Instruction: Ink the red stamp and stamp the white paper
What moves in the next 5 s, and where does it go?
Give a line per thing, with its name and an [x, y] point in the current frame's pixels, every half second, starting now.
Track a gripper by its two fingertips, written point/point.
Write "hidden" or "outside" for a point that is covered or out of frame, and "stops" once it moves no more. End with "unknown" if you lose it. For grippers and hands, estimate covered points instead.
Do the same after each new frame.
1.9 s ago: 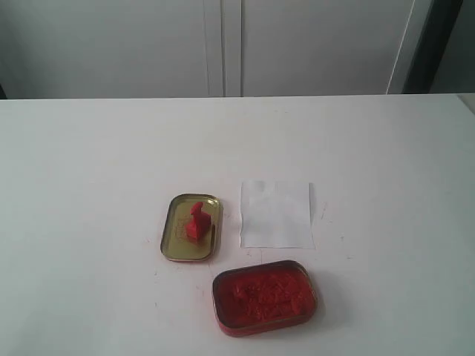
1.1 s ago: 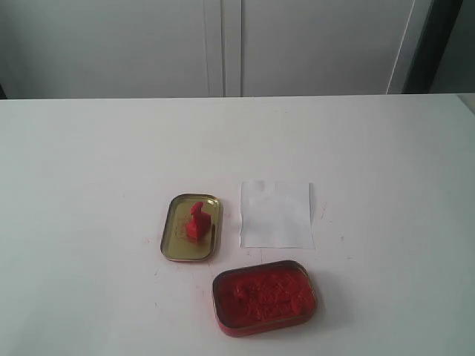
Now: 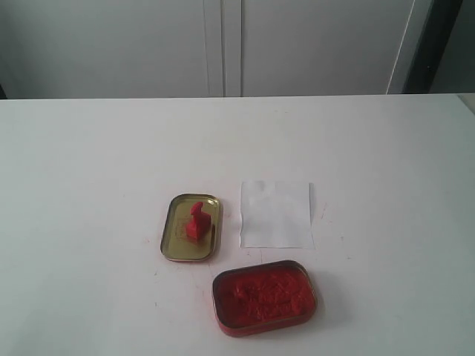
robot's right gripper: outside outside outside outside outside [462, 138]/[462, 138] [430, 150]/[430, 150] [401, 155]/[401, 155] [336, 153]/[336, 153] [301, 159]/[301, 159] [264, 163]/[264, 163]

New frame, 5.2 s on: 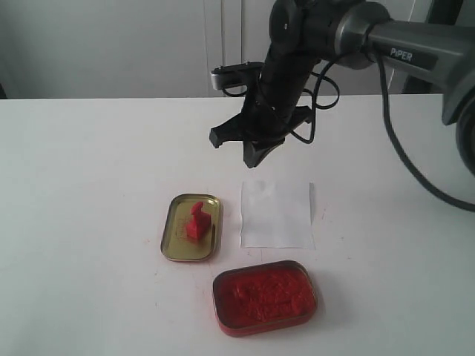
red stamp: [198, 222] [198, 222] [198, 222] [198, 222] [198, 222] [198, 222] [198, 223] [197, 223] [200, 210] [205, 195] [223, 198]
robot's right gripper: [248, 165]/[248, 165] [220, 172]/[220, 172] [183, 183]/[183, 183] [193, 203]/[184, 192] [202, 216]/[186, 199] [206, 228]/[190, 212] [204, 231]/[189, 215] [200, 228]/[192, 218] [190, 211]/[189, 201] [195, 195]/[200, 184] [210, 199]/[216, 189]

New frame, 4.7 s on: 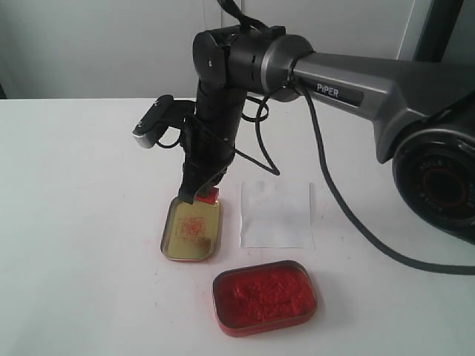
red stamp: [206, 188] [234, 204] [262, 220] [264, 242] [266, 265] [269, 288] [267, 287] [270, 287] [272, 279] [272, 272] [272, 273]
red ink tin: [265, 297] [265, 297] [265, 297] [265, 297] [265, 297] [265, 297] [265, 297] [269, 297] [270, 289] [269, 284] [269, 286]
robot's right gripper: [199, 196]/[205, 186] [218, 200]/[224, 190] [251, 226]/[257, 213] [266, 275]/[271, 260] [264, 286]/[269, 271] [263, 298]/[268, 283] [264, 302]/[269, 288] [264, 293]/[269, 278] [266, 277]/[271, 262] stops

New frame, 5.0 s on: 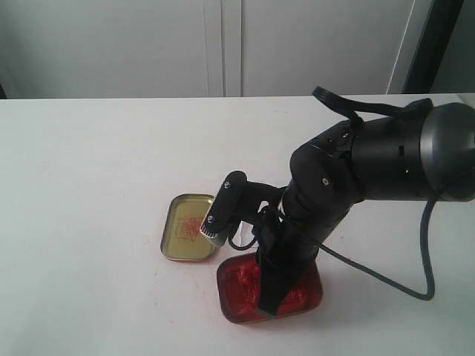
red stamp: [272, 273] [271, 276] [267, 265] [264, 280] [256, 243] [255, 209] [276, 188] [274, 196] [279, 198] stops
robot's right gripper: [267, 277]/[272, 263] [266, 279]/[271, 265] [264, 271]/[269, 257] [260, 286]/[267, 273] [256, 274]/[263, 261] [254, 204]/[263, 194] [266, 190]/[276, 183] [265, 198]/[276, 193] [271, 201]/[282, 196] stops

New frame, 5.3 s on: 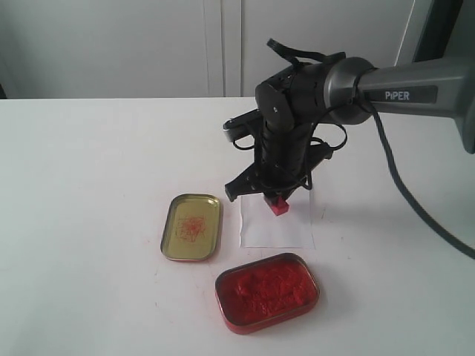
red stamp: [278, 200] [276, 205] [275, 208] [275, 208] [275, 208] [274, 206] [272, 204] [277, 191] [282, 182] [284, 178] [287, 188]
robot's right gripper: [269, 201]/[281, 196] [270, 216]/[281, 211] [271, 221]/[281, 216] [268, 222]/[279, 217] [268, 222]/[279, 217] [265, 212]/[276, 208] [263, 208]/[274, 204] [269, 190]/[281, 186] [274, 185]/[286, 181] [277, 180]/[290, 175] [281, 187]/[294, 185]

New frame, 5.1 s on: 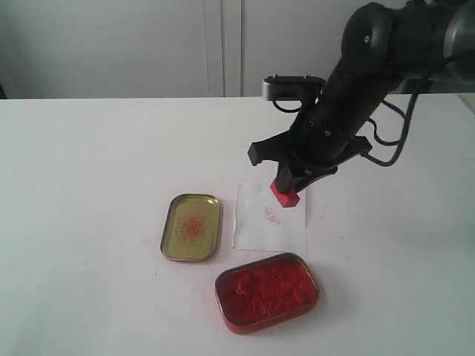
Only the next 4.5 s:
red stamp: [287, 190] [274, 199] [291, 203] [318, 206] [321, 211] [324, 220] [326, 220] [328, 221] stops
robot's right gripper: [278, 190]/[290, 189] [249, 188]/[259, 192] [282, 202]/[291, 206] [319, 200]/[328, 206] [309, 205]/[317, 212] [311, 212]/[319, 219] [309, 208]/[326, 222] [316, 208]/[333, 222] [343, 205]/[365, 215] [354, 185]/[363, 189]

